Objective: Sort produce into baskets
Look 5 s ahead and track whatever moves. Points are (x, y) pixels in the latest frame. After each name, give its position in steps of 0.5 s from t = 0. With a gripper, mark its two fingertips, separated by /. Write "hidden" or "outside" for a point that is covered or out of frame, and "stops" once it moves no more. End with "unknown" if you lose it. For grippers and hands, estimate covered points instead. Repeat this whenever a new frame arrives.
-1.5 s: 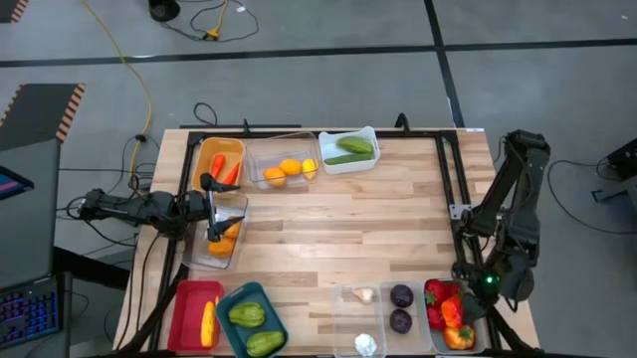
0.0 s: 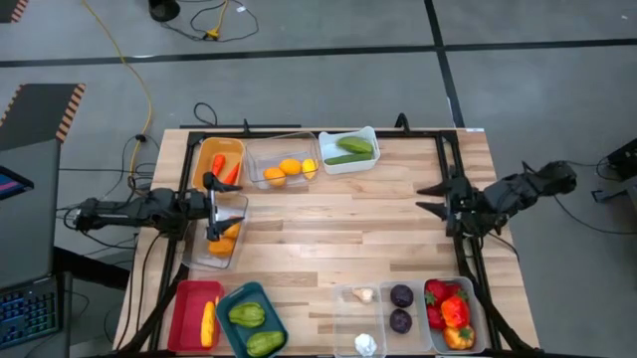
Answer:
robot's right gripper: (415, 204)/(416, 192) (414, 201)/(414, 199) (406, 203)/(407, 201) (405, 202)/(405, 200) (401, 206)/(401, 204) (397, 201)/(397, 199) stops

